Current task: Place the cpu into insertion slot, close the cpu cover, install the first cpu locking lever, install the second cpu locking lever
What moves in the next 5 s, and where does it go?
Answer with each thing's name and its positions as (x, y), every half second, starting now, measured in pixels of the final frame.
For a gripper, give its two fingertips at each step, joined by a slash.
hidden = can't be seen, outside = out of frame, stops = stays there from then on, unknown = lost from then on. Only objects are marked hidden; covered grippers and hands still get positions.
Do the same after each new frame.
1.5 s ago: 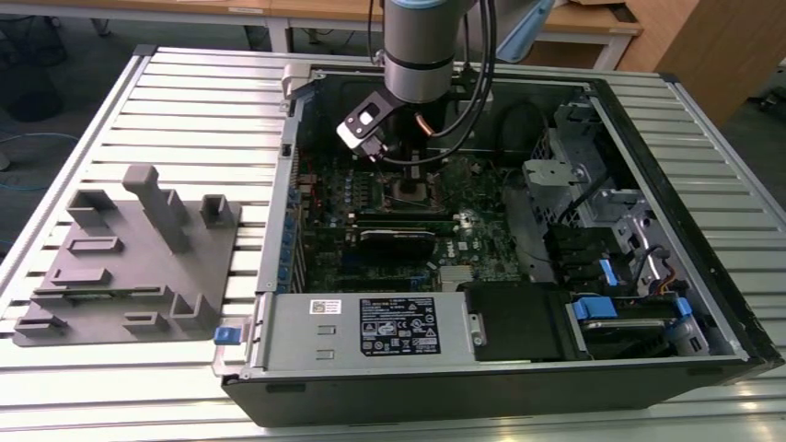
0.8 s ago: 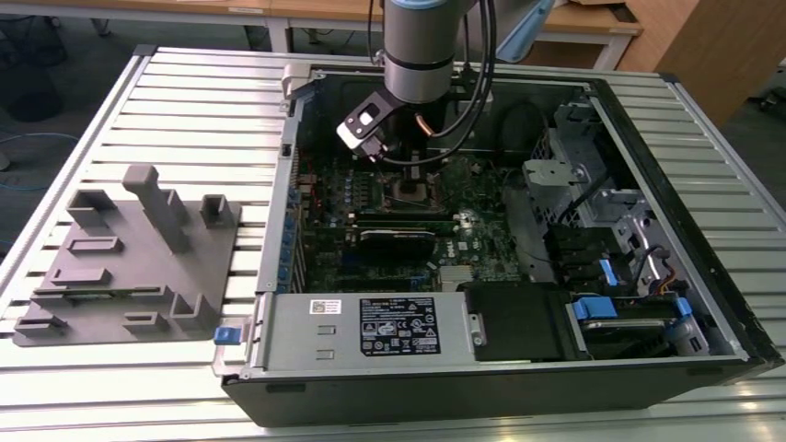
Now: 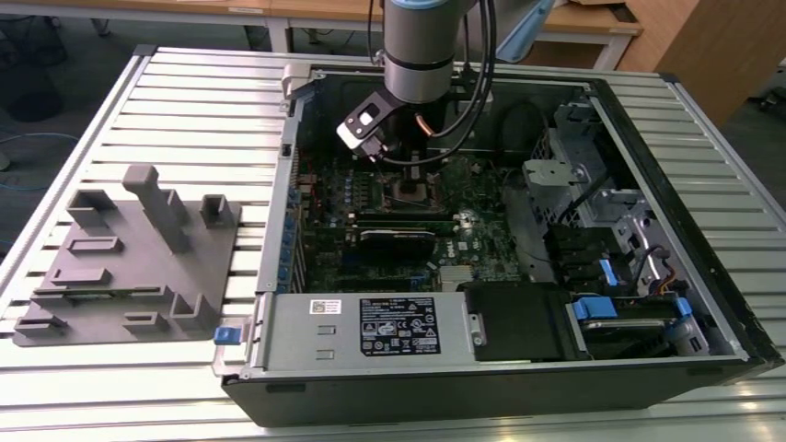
gripper: (409, 199)/(409, 199) (409, 198)/(409, 198) (409, 196)/(409, 196) (410, 192)/(410, 192) (411, 189)/(410, 189) stops

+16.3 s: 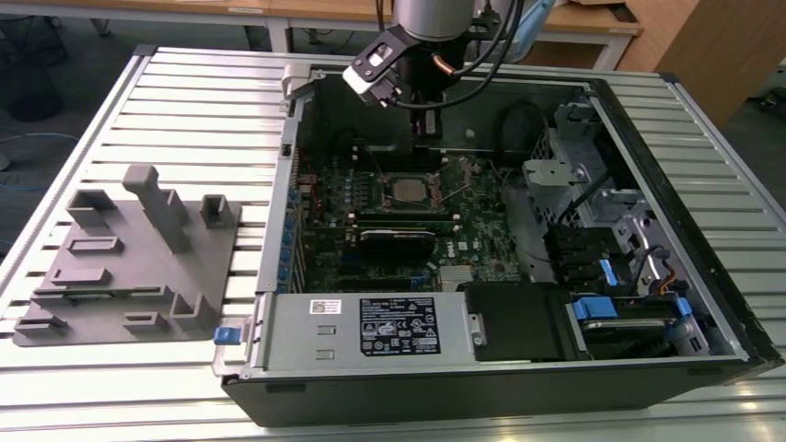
gripper: (420, 167)/(420, 166) (422, 167)/(422, 166) (426, 167)/(426, 166) (431, 167)/(431, 166) (435, 167)/(435, 166) (438, 167)/(438, 166) (439, 167)/(439, 166) (440, 167)/(440, 166) (440, 167)/(440, 166) (443, 167)/(443, 166) (449, 167)/(449, 166)

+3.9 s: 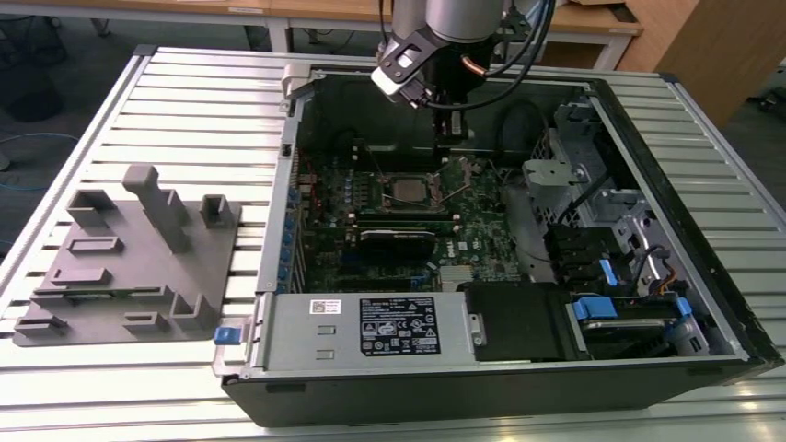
gripper: (440, 167)/(440, 166) (442, 167)/(442, 166) (448, 167)/(448, 166) (454, 167)/(454, 166) (461, 167)/(461, 166) (468, 167)/(468, 166) (475, 167)/(475, 167) stops

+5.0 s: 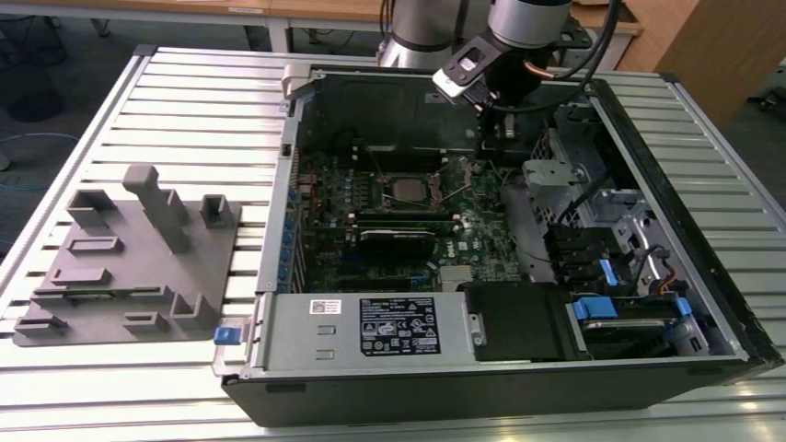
metal CPU locking lever: (461, 184) (461, 184) (461, 184) (461, 184) (461, 184) (461, 184) (461, 184) (460, 184) (459, 182) (450, 178) (436, 173)
gripper: (480, 167)/(480, 167) (482, 168)/(482, 168) (482, 171)/(482, 171) (481, 175)/(481, 175) (479, 180)/(479, 179) (479, 181)/(479, 180) (479, 181)/(479, 180) (479, 181)/(479, 180) (474, 181)/(474, 181) (466, 181)/(466, 181) (455, 181)/(455, 181)

